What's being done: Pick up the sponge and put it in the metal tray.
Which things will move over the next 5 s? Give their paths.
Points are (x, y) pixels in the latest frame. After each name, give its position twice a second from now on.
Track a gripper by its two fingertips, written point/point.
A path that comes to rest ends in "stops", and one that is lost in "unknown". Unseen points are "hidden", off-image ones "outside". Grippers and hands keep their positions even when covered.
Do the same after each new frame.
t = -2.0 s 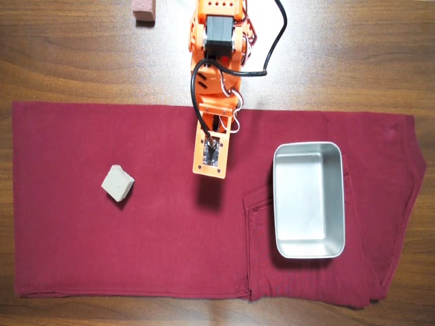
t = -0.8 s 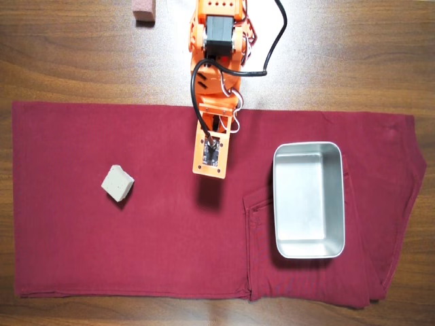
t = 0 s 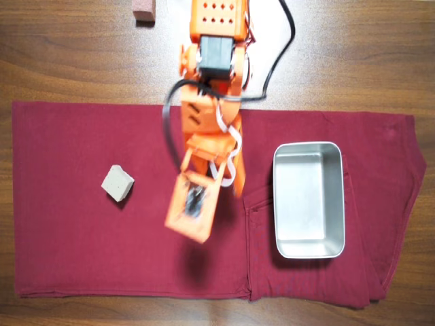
beige sponge: (118, 183) (118, 183) (118, 183) (118, 183) hidden (283, 269) hidden hidden hidden hidden hidden
orange robot gripper: (201, 193)/(239, 197) (92, 163)/(143, 191) (100, 177)/(141, 202) (103, 181)/(136, 206) (95, 194)/(119, 212) (234, 257)/(261, 257) (304, 190)/(332, 185) (299, 193)/(338, 191) (294, 198)/(381, 189) (266, 215)/(374, 185) (242, 225)/(354, 183)

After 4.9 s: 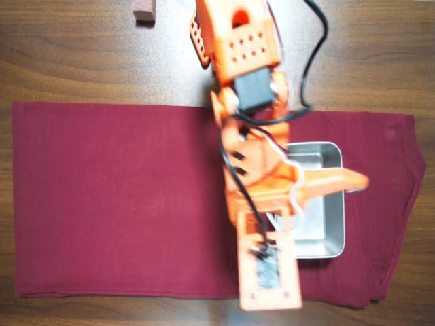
orange robot gripper: (245, 229)/(368, 182) (230, 211)/(301, 186) (215, 194)/(235, 189) (212, 181)/(221, 181) (213, 168)/(219, 169) (213, 164)/(219, 164) stops

